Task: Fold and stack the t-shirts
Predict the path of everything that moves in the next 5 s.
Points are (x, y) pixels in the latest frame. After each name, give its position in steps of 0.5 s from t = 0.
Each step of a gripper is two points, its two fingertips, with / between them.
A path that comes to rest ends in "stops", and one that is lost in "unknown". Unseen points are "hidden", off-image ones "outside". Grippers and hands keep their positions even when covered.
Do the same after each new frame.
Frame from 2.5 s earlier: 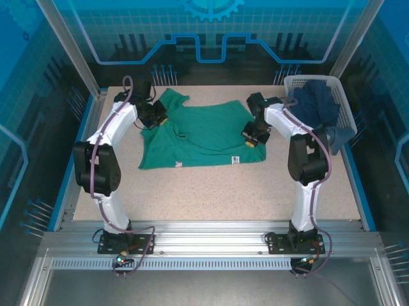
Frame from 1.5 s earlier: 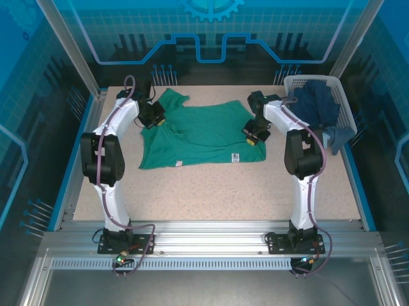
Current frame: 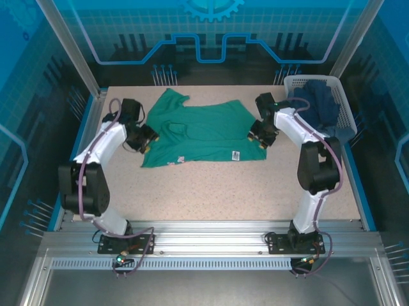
green t-shirt: (201, 133) (201, 133) (201, 133) (201, 133) (200, 134) (200, 140) (200, 149) (201, 156) stops
robot's left gripper: (149, 148)/(156, 140) (141, 173)/(148, 163) (146, 169)/(148, 164) (146, 169)/(146, 169) (143, 169)/(143, 169) (137, 170)/(137, 170) (137, 189)/(137, 188) (135, 180)/(142, 170) (177, 151)/(181, 148) (180, 147)/(188, 144) (183, 150)/(188, 150)
robot's right gripper: (252, 141)/(259, 146) (256, 159)/(265, 165) (259, 156)/(267, 163) (259, 156)/(265, 161) (262, 158)/(262, 158) (267, 158)/(267, 158) (271, 180)/(271, 180) (262, 162)/(267, 165) (248, 172)/(248, 172) stops

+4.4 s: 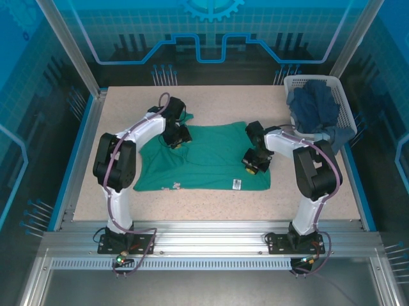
green t-shirt: (202, 156) (202, 156) (202, 156) (202, 156) (202, 156) (202, 156) (202, 156) (200, 158) (199, 162) stops
robot's left gripper: (180, 146)/(188, 143) (181, 150)/(189, 150) (187, 150)/(187, 150) (191, 151)/(192, 151) (195, 150)/(196, 150) (190, 152)/(201, 150) (159, 153)/(167, 147) (147, 188)/(152, 183) (140, 192)/(146, 185) (155, 118)/(165, 112) (161, 103)/(170, 98)
robot's right gripper: (250, 172)/(251, 172) (249, 171)/(250, 171) (249, 171)/(250, 171) (249, 171)/(250, 171) (249, 171)/(250, 171) (249, 171)/(251, 172) (249, 162)/(256, 165) (248, 179)/(254, 181) (243, 184)/(253, 188) (240, 129)/(248, 132) (238, 126)/(247, 129)

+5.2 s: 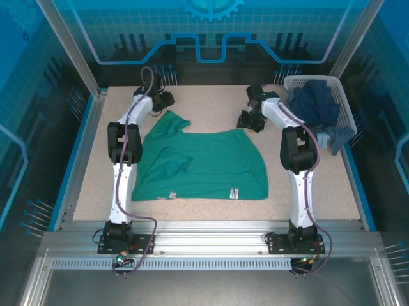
green t-shirt: (199, 164) (199, 164) (199, 164) (199, 164) (199, 163) (199, 164) (199, 166) (200, 171) (200, 172) (201, 174) (201, 176)
robot's left gripper: (162, 107)/(170, 102) (164, 113)/(171, 110) (167, 113)/(167, 113) (170, 112)/(170, 112) (169, 106)/(169, 106) (166, 109)/(167, 109) (165, 124)/(165, 124) (154, 148)/(154, 147) (149, 146)/(150, 145) (148, 151)/(148, 151) (147, 180)/(147, 180)
robot's right gripper: (240, 129)/(250, 131) (242, 129)/(252, 132) (242, 130)/(252, 133) (238, 129)/(245, 131) (241, 130)/(241, 130) (241, 127)/(241, 127) (244, 135)/(244, 135) (251, 145)/(251, 145) (251, 147)/(251, 147) (252, 148)/(252, 148) (254, 167)/(254, 167)

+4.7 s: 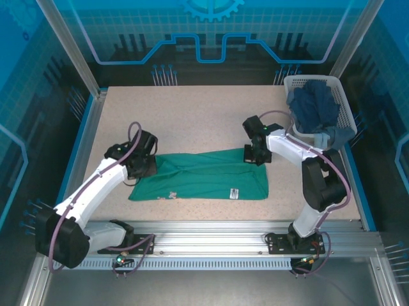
robot's left gripper: (146, 171)/(146, 171) (147, 180)/(147, 180) (144, 177)/(145, 177) (141, 176)/(141, 176) (144, 178)/(144, 178) (130, 163)/(145, 156) (141, 161)/(148, 156) (142, 156)/(143, 156) (138, 153)/(139, 153) (132, 156)/(141, 150) (140, 180)/(147, 174)
robot's right gripper: (253, 162)/(253, 162) (254, 167)/(254, 167) (251, 164)/(251, 164) (251, 170)/(251, 170) (251, 174)/(251, 174) (249, 165)/(257, 167) (247, 162)/(253, 165) (247, 163)/(254, 166) (248, 163)/(254, 166) (244, 157)/(253, 159) (228, 162)/(236, 163)

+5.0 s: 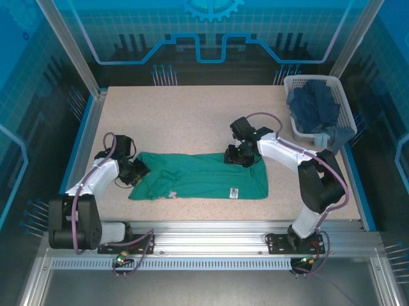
robot's left gripper: (140, 180)/(147, 174) (143, 176)/(147, 173) (145, 174)/(146, 174) (143, 170)/(143, 169) (142, 159)/(142, 159) (141, 160)/(142, 159) (133, 157)/(142, 152) (161, 165)/(169, 162) (166, 171)/(168, 170) (168, 175)/(168, 175) (170, 180)/(171, 179)
robot's right gripper: (228, 162)/(236, 163) (228, 168)/(237, 170) (228, 168)/(237, 170) (230, 172)/(238, 174) (231, 172)/(239, 174) (231, 173)/(239, 174) (233, 171)/(242, 173) stops

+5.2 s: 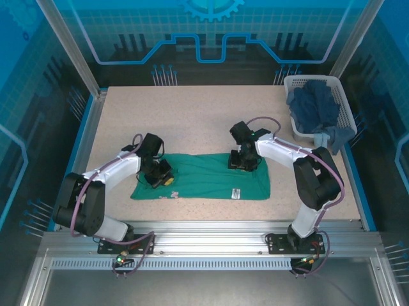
green t-shirt: (203, 177) (203, 177) (203, 177) (203, 177) (203, 177) (202, 176) (201, 175) (201, 175) (219, 152) (216, 157) (216, 157)
robot's left gripper: (171, 182)/(171, 181) (170, 190)/(176, 184) (166, 171)/(167, 169) (161, 192)/(163, 190) (156, 164)/(159, 161) (153, 160)/(153, 159) (152, 153)/(156, 148) (161, 183)/(163, 179) (180, 134)/(183, 131) (196, 107)/(199, 103) (203, 149)/(205, 145)
robot's right gripper: (233, 168)/(242, 170) (233, 168)/(242, 170) (233, 168)/(242, 170) (233, 168)/(242, 170) (237, 167)/(245, 169) (247, 168)/(255, 171) (246, 161)/(253, 163) (237, 164)/(243, 165) (252, 159)/(258, 162) (228, 170)/(234, 175) (230, 150)/(234, 152)

